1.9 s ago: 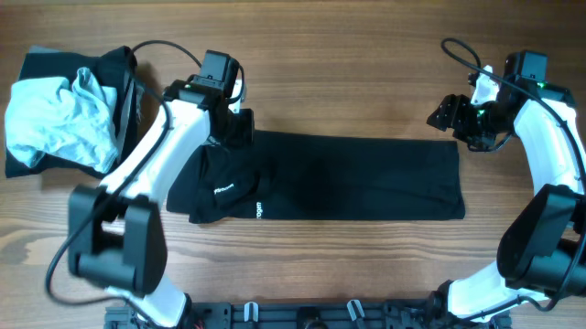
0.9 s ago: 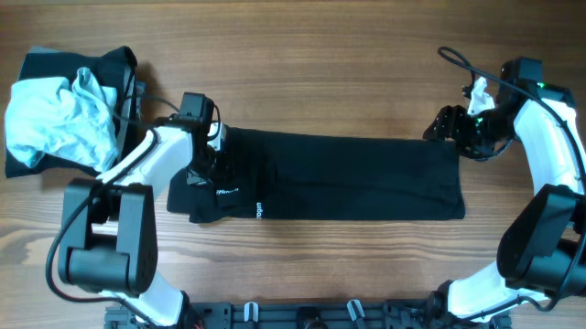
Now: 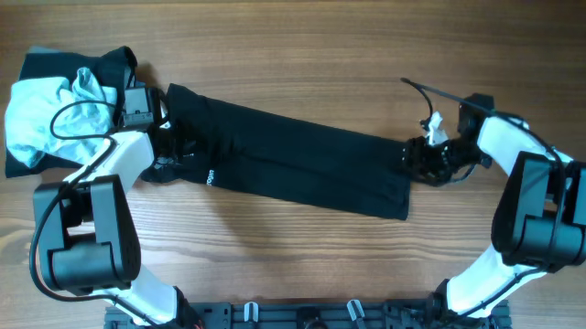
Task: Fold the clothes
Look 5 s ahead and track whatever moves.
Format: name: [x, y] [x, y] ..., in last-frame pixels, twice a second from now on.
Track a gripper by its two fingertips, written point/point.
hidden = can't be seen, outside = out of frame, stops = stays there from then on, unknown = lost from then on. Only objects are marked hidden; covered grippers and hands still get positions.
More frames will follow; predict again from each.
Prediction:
black garment with white lettering: [275, 155] [292, 152] [310, 148] [319, 146] [316, 147] [313, 147] [312, 147] [312, 147] [312, 147] [311, 148] [303, 153]
robot's left gripper: [186, 147]/[186, 146] [192, 152]/[192, 152] [174, 131]/[199, 117] [175, 135]/[200, 120] [183, 138]/[209, 125] [188, 138]/[215, 126] [187, 136]/[215, 125] [192, 134]/[211, 127] [226, 135]/[259, 132] [211, 159]/[244, 148] [240, 146]/[265, 142]
robot's right gripper: [389, 168]/[405, 178] [416, 169]/[417, 170] [478, 121]/[479, 121] [348, 121]/[350, 122] [343, 131]/[366, 135] [311, 183]/[323, 179] [324, 142]/[325, 142] [395, 123]/[395, 123] [390, 121]/[416, 129] [377, 126]/[401, 129] [378, 116]/[402, 119]

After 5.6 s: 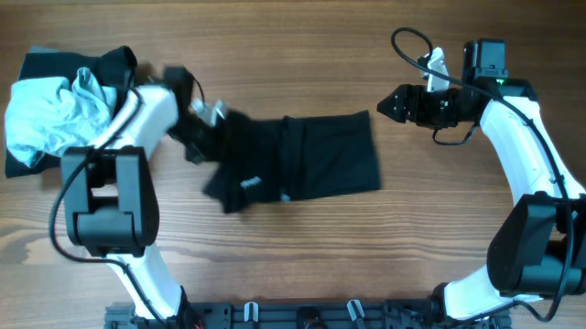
black garment with white lettering: [295, 158] [285, 144] [296, 149] [299, 150] [299, 150] [299, 150] [300, 150] [302, 149] [303, 149] [309, 151] [310, 151]
robot's left gripper: [240, 164]/[241, 164] [291, 133]/[293, 133] [263, 139]/[292, 139] [257, 119]/[257, 119] [254, 120]/[261, 118] [253, 120]/[261, 118] [253, 119]/[261, 118] [253, 119]/[262, 117] [254, 121]/[257, 120] [295, 103]/[295, 103] [275, 110]/[286, 109]
robot's right gripper: [379, 108]/[401, 113] [384, 96]/[408, 99] [378, 104]/[399, 107] [302, 153]/[302, 153] [336, 152]/[358, 150] [328, 153]/[329, 153] [319, 160]/[336, 155] [350, 162]/[373, 162] [328, 129]/[328, 129] [337, 154]/[337, 154] [337, 153]/[339, 153]

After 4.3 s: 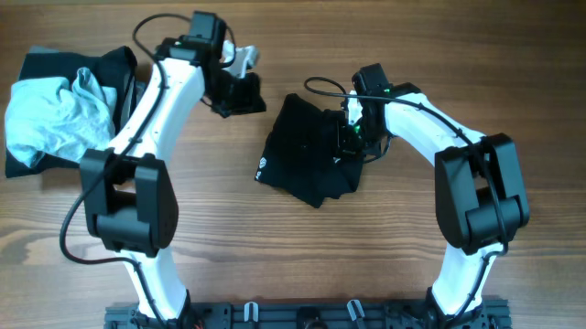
black garment with white lettering: [309, 151] [310, 151] [310, 151] [312, 134] [315, 131] [321, 131] [173, 86] [77, 72] [47, 86] [48, 97] [48, 100]
robot's left gripper: [263, 109]/[266, 109] [302, 115]/[306, 115] [272, 139]/[272, 139] [260, 106]/[261, 106] [254, 151]/[282, 133] [304, 146]/[307, 143] [204, 78]/[206, 77] [62, 105]/[63, 104] [43, 129]/[52, 97] [69, 137]/[126, 127] [64, 148]/[126, 141]
robot's right gripper: [337, 155]/[337, 155] [337, 154]/[337, 154] [346, 118]/[348, 118] [336, 120]/[338, 120] [335, 137]/[337, 138] [337, 142]/[338, 142] [374, 95]/[375, 95] [372, 94]/[373, 94] [368, 93]/[376, 94] [386, 74]/[422, 66] [387, 90]/[439, 82]

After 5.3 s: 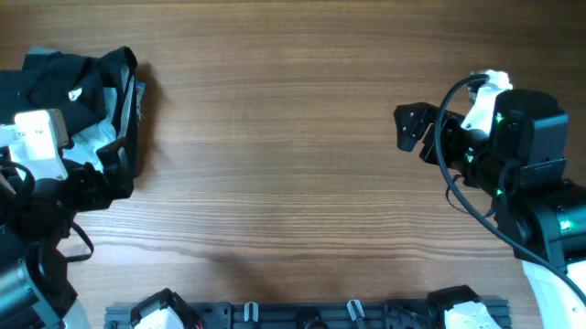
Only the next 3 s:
robot's left gripper: [64, 148]/[126, 142] [64, 148]/[126, 142] [63, 148]/[126, 142] [63, 148]/[126, 142] [121, 144]/[183, 156] [158, 169]/[207, 179] [160, 171]/[209, 180]
robot's right gripper: [396, 110]/[441, 123] [479, 159]/[549, 162] [427, 166]/[469, 170] stops

